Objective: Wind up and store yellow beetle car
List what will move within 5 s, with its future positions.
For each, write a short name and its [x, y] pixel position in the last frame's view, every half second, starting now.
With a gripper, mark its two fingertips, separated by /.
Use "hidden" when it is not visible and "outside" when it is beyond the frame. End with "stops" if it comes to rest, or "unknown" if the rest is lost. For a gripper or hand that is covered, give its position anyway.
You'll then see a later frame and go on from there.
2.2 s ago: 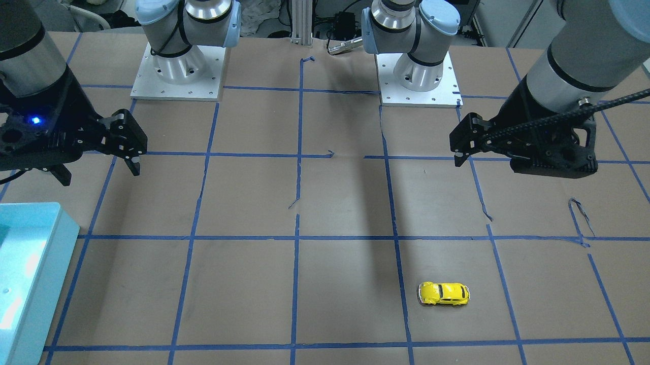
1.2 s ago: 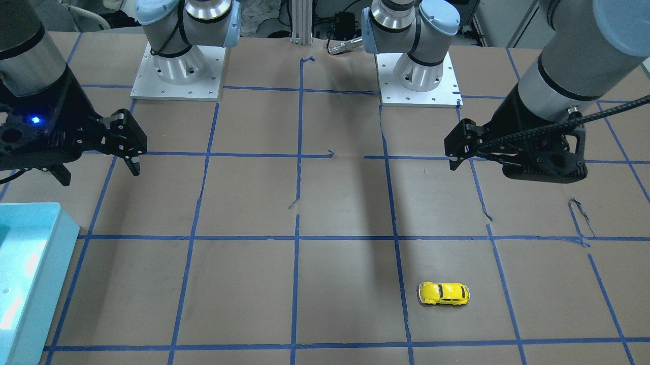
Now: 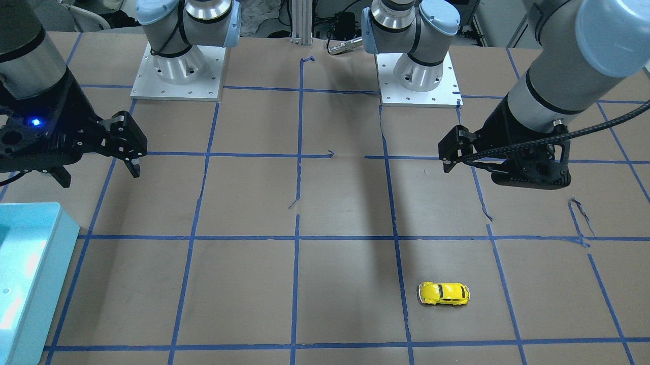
robot's left gripper: [496, 173]/[447, 168] [498, 174]/[449, 170] [501, 177]/[451, 173] [501, 179]/[450, 175] [501, 195]/[457, 209] [485, 233]/[464, 267] [461, 252]/[456, 292] [456, 263]/[455, 303] [446, 268]/[447, 306] [444, 275]/[446, 303] [438, 286]/[440, 305]

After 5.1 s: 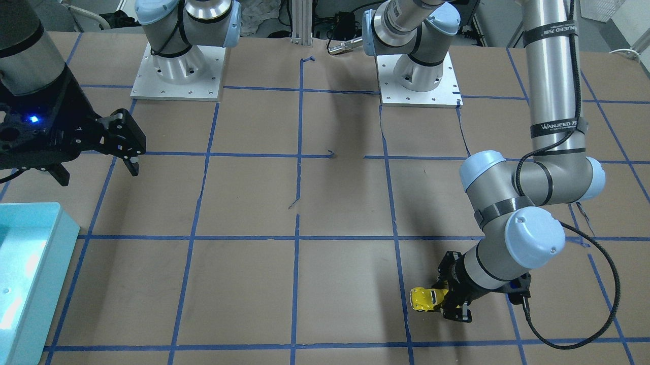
yellow beetle toy car: [435, 299] [420, 299] [406, 298] [401, 298] [425, 300] [450, 302] [478, 300] [507, 296] [535, 292] [556, 285] [546, 280]
robot's left gripper: [434, 289]/[436, 308] [395, 291]/[398, 311] [387, 288]/[389, 307] [399, 289]/[401, 308] [426, 292]/[427, 310] [451, 293]/[452, 311] [483, 291]/[486, 309] [511, 288]/[515, 306] [535, 284]/[539, 301] [557, 277]/[561, 293] [573, 272]/[581, 297]

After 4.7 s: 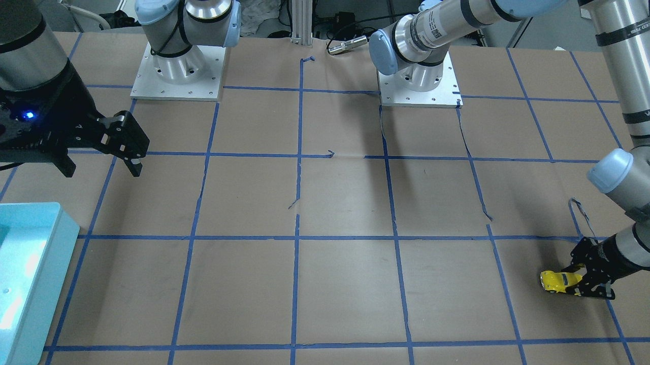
yellow beetle toy car: [565, 282] [533, 279] [439, 269] [338, 259] [297, 255] [258, 250] [248, 250] [248, 251] [249, 251] [249, 251] [216, 255]
robot's left gripper: [564, 274]/[568, 291] [578, 269]/[590, 303] [588, 267]/[602, 303] [593, 265]/[608, 301] [597, 264]/[611, 301] [574, 264]/[567, 298] [544, 228]/[500, 244] [511, 208]/[459, 211] [474, 180]/[426, 179] [476, 171]/[428, 171] [478, 171]/[430, 171]
robot's right gripper: [136, 172]/[75, 173] [137, 172]/[75, 173] [137, 172]/[75, 173] [137, 172]/[76, 173] [138, 171]/[77, 173] [148, 171]/[92, 195] [176, 206]/[147, 245] [234, 234]/[223, 272] [242, 235]/[239, 271] [244, 233]/[242, 266] [237, 247]/[235, 266]

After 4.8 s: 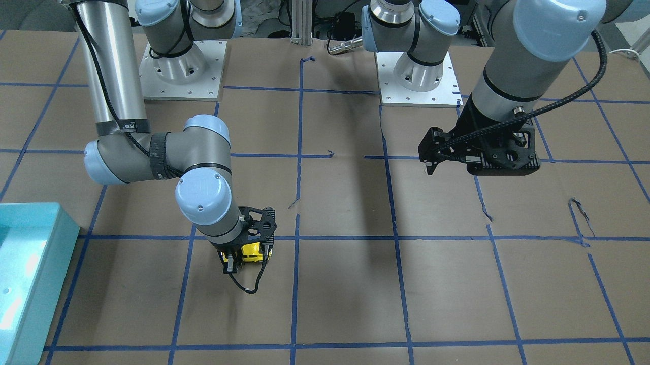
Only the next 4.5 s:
yellow beetle toy car: [249, 251] [149, 263] [50, 275] [2, 279] [3, 276] [7, 275] stops
robot's right gripper: [243, 243]/[242, 261] [181, 262]/[174, 284] [27, 272]/[9, 298] outside outside [0, 266]/outside outside [7, 218]/outside [113, 183]/[71, 223] [167, 150]/[108, 172]

